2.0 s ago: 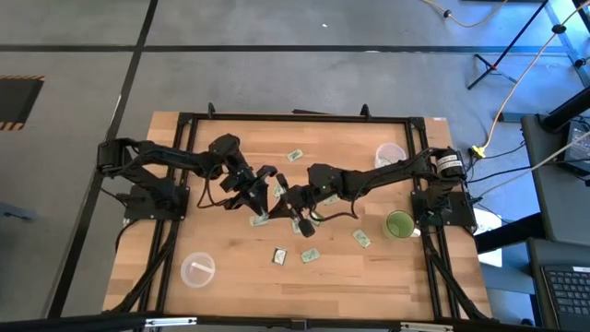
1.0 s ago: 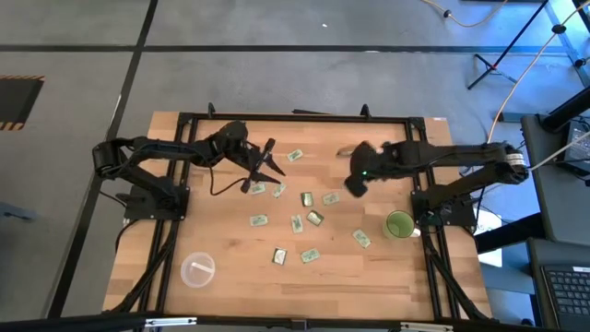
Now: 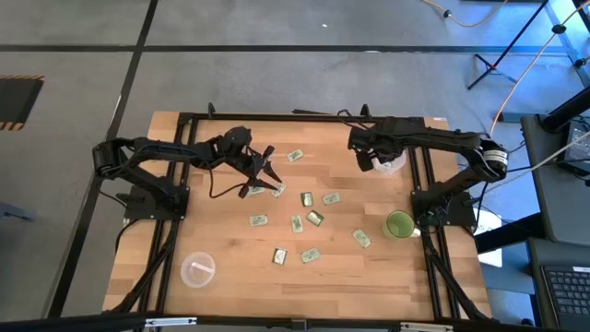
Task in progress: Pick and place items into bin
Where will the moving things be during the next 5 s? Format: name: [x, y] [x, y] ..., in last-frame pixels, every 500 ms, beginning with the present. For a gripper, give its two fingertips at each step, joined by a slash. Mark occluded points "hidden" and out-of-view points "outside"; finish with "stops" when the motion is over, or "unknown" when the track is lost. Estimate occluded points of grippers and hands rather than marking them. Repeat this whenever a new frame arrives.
robot's right gripper: [389, 156]/[389, 156] [399, 164]/[399, 164] [396, 162]/[399, 160] [387, 157]/[393, 154] [351, 182]/[356, 177] [339, 193]/[343, 189] [337, 197]/[341, 193] [337, 201]/[340, 198] [335, 197]/[335, 197] [351, 181]/[352, 181] [390, 159]/[390, 159]

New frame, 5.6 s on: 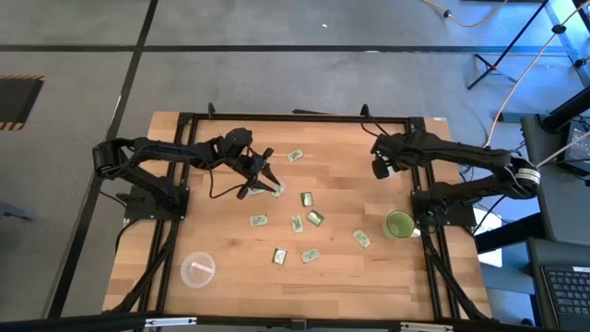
light green sachet: [361, 238] [361, 238] [361, 238] [361, 238] [361, 238] [362, 240] [359, 237] [356, 233] [356, 198] [380, 166] [384, 164]
robot's right gripper: [398, 163]/[398, 163] [396, 162]/[399, 161] [370, 167]/[376, 162] [350, 199]/[353, 193] [354, 229]/[357, 224] [355, 235]/[359, 231] [358, 237]/[359, 235] [350, 228]/[350, 228] [349, 194]/[349, 194] [372, 159]/[372, 159] [384, 154]/[384, 154]

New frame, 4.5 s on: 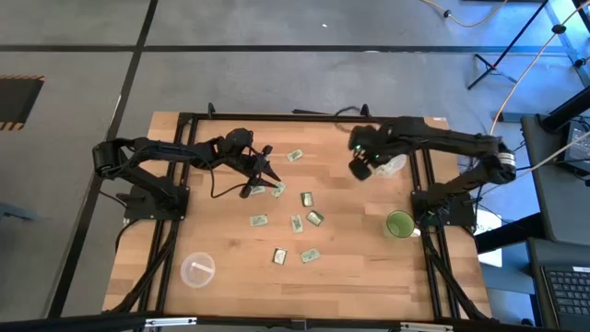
robot's right gripper: [372, 159]/[372, 159] [384, 154]/[384, 154] [390, 153]/[390, 153] [389, 155]/[391, 155] [382, 146]/[388, 144] [346, 146]/[351, 143] [320, 188]/[323, 183] [319, 214]/[321, 208] [321, 221]/[322, 215] stops

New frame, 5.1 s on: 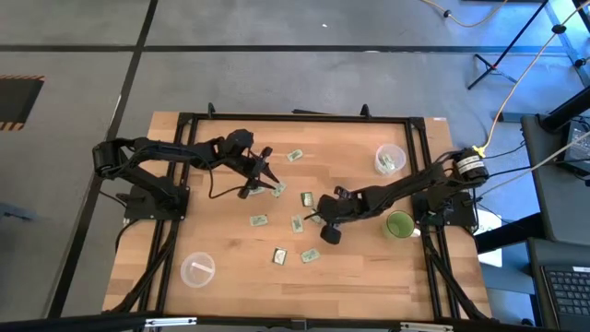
dark-edged green packet: [316, 217] [309, 214] [303, 211] [296, 207] [296, 207] [296, 207] [295, 202] hidden hidden hidden hidden
robot's left gripper: [279, 183]/[276, 189] [288, 194]/[284, 199] [289, 201]/[285, 206] [292, 199]/[288, 204] [295, 203]/[292, 207] [294, 205]/[294, 205] [294, 203]/[294, 203] [276, 199]/[276, 199] [245, 234]/[245, 234] [208, 253]/[208, 253] [204, 258]/[204, 258]
robot's right gripper: [321, 217]/[321, 217] [310, 212]/[310, 212] [303, 211]/[303, 211] [302, 210]/[302, 210] [301, 210]/[301, 210] [301, 210]/[301, 210] [304, 215]/[305, 209] [317, 200]/[317, 190] [317, 198]/[317, 187] stops

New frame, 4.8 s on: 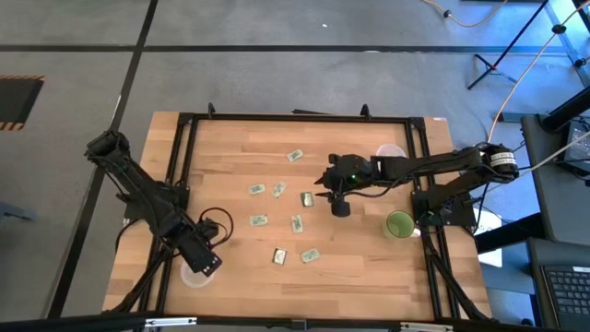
robot's left gripper: [204, 258]/[204, 258] [201, 263]/[201, 263] [199, 274]/[199, 274] [194, 267]/[194, 267] [192, 265]/[195, 268] [223, 245]/[225, 248] [264, 236]/[263, 241] [285, 244]/[283, 250] [282, 248]/[280, 253] [278, 250]/[277, 251] [276, 249]/[276, 249]

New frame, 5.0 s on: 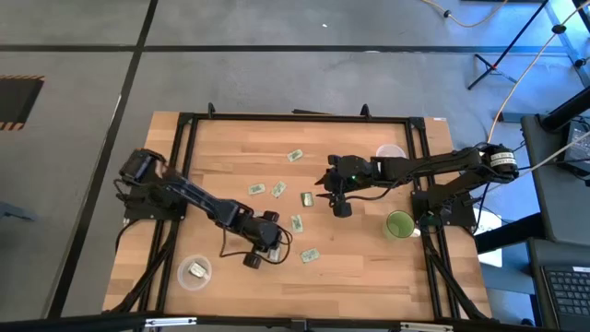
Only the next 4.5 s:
dark-edged pale packet: [274, 253] [252, 252] [219, 271] [206, 273] [203, 273] hidden [195, 274] stops
robot's left gripper: [276, 249]/[276, 249] [252, 245]/[252, 245] [216, 268]/[216, 268] [199, 273]/[199, 273] [195, 269]/[195, 270] [205, 254]/[207, 257] [234, 217]/[236, 221] [254, 202]/[256, 205] stops
robot's right gripper: [317, 196]/[316, 185] [317, 196]/[316, 185] [317, 196]/[316, 186] [317, 196]/[316, 185] [317, 196]/[316, 186] [322, 210]/[319, 200] [323, 240]/[319, 231] [317, 256]/[313, 248] [315, 255]/[311, 248] [314, 251]/[313, 250]

